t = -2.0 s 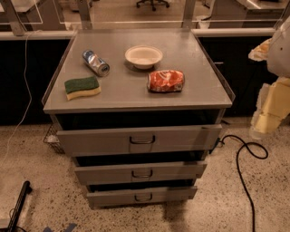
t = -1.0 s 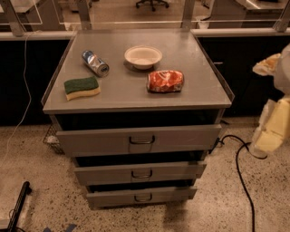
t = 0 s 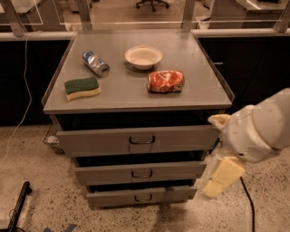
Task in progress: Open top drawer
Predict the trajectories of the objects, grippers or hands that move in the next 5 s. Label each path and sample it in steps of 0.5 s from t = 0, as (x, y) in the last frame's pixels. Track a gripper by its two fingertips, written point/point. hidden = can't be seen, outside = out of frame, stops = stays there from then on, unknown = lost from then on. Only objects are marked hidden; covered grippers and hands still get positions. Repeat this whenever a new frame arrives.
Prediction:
robot gripper with yellow fingers: (209, 120)/(203, 197) (195, 123)/(188, 196) (187, 125)/(180, 196) (190, 123)/(183, 191) (199, 121)/(194, 184) (194, 118)/(190, 174) (184, 118)/(180, 172) (179, 120)/(174, 172) (180, 119)/(173, 169) (185, 118)/(174, 166) (185, 118)/(173, 164)

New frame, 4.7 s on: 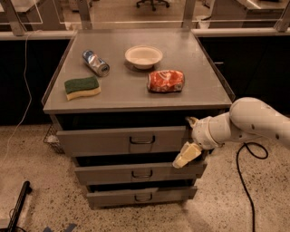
gray top drawer: (140, 136) (140, 136) (140, 137) (140, 138) (140, 140) (140, 142) (140, 145) stops
robot gripper with yellow fingers: (186, 118)/(175, 165) (185, 118)/(172, 164) (181, 120)/(170, 158) (177, 124)/(169, 150) (174, 127)/(169, 141) (173, 131)/(169, 144) (173, 134)/(170, 146) (173, 136)/(170, 148) (174, 133)/(169, 150) (174, 132)/(169, 149) (173, 136)/(169, 147)

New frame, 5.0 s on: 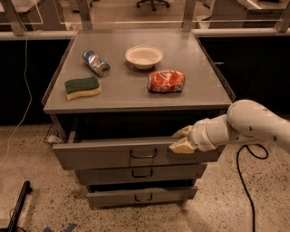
gray top drawer: (140, 146) (140, 153) (141, 156) (141, 158) (141, 158) (141, 158) (141, 161) (141, 165) (141, 169) (142, 174) (142, 174)
robot gripper with yellow fingers: (173, 136)/(169, 147) (173, 146)/(170, 157) (173, 151)/(171, 162) (174, 153)/(172, 164) (175, 152)/(172, 167) (176, 149)/(171, 169) (177, 156)/(173, 173) (177, 165)/(176, 176) (181, 173)/(180, 185) (185, 182)/(184, 193) (186, 178)/(184, 193)

